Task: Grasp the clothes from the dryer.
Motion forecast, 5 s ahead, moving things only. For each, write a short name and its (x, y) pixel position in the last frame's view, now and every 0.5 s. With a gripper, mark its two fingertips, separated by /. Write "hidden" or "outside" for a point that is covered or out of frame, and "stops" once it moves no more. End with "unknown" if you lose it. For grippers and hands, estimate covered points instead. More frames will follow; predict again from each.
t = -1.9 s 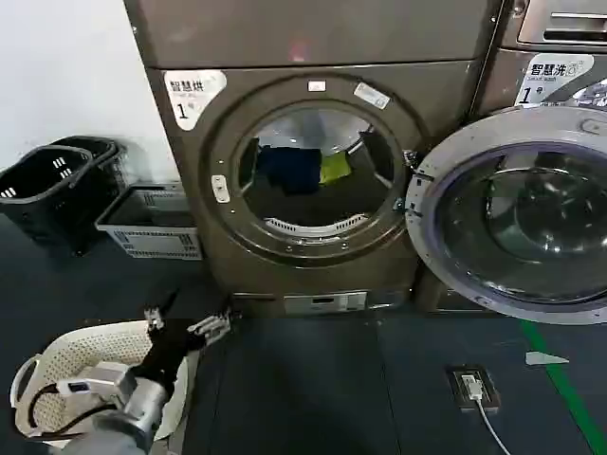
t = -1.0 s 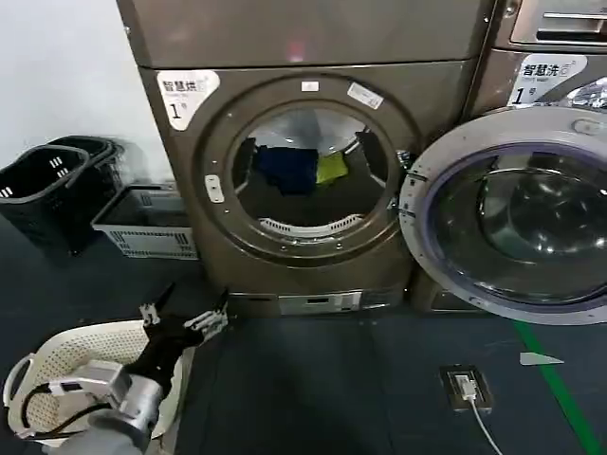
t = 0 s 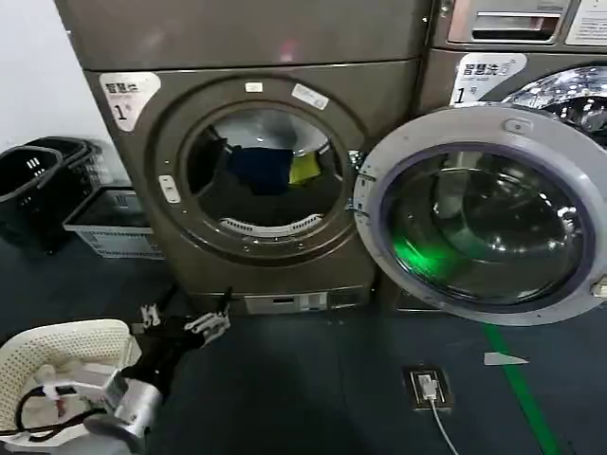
navy blue garment: (261, 170) (252, 170) (246, 170) (247, 173) (245, 178) (240, 184) (239, 191) (237, 198) (235, 206) (233, 216) (230, 223)

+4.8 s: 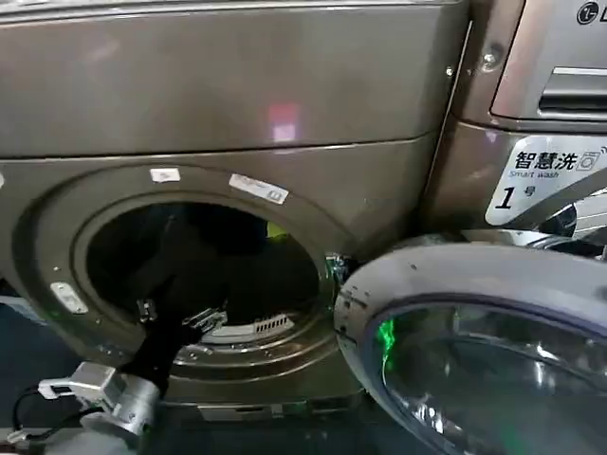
robot's left gripper: (180, 281)/(221, 286) (180, 280)/(221, 285) (180, 279)/(220, 284) (184, 270)/(222, 275) (205, 243)/(238, 246) (220, 216)/(249, 218) (230, 201)/(256, 203) (242, 202)/(265, 211) (245, 210)/(260, 228) (226, 221)/(233, 244) (223, 240)/(227, 264)

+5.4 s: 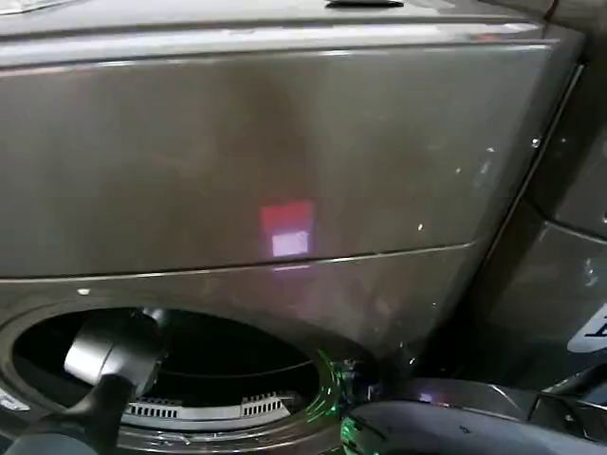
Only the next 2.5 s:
robot's left gripper: (227, 257)/(227, 257) (225, 257)/(225, 257) (242, 237)/(242, 237) (247, 206)/(247, 206) (229, 206)/(229, 206) (221, 205)/(221, 205)

